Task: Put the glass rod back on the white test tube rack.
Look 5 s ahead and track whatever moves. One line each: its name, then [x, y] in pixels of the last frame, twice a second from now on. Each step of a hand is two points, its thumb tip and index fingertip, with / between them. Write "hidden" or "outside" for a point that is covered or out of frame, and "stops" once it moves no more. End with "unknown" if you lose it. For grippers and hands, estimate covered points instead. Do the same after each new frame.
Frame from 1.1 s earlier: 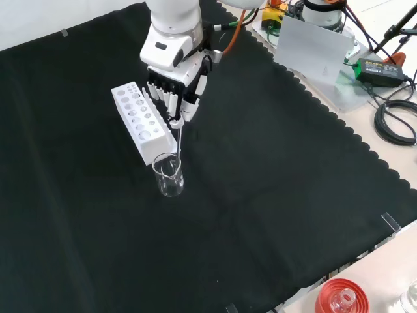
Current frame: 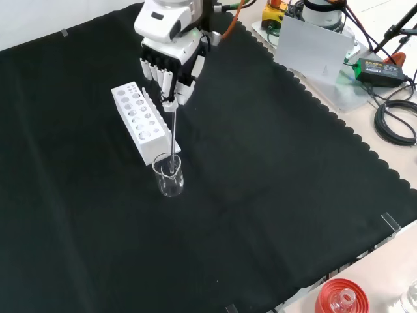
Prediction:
clear glass rod: [173, 136] [165, 121] [155, 103] [135, 81] [131, 78] [136, 83] [139, 87] [139, 93] [139, 104] [139, 110] [139, 114]
white five-fingered robot hand: [180, 102]/[171, 109] [172, 85]/[162, 93] [161, 69]/[151, 76] [141, 47]/[130, 52] [136, 46]/[124, 50] [139, 53]/[129, 57] [142, 58]/[132, 63] [141, 63]/[131, 68] [141, 76]/[131, 81] [139, 81]/[130, 86] [140, 87]/[130, 92]

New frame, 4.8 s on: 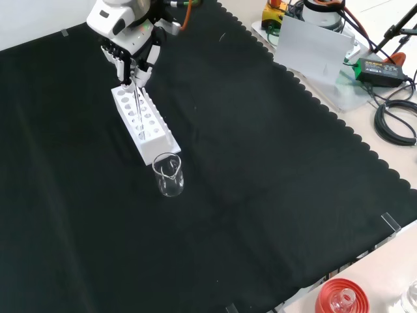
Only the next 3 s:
white five-fingered robot hand: [139, 84]/[130, 89] [140, 91]/[131, 96] [141, 96]/[132, 101] [141, 95]/[128, 101] [141, 90]/[112, 100] [143, 83]/[104, 92] [139, 71]/[100, 78]

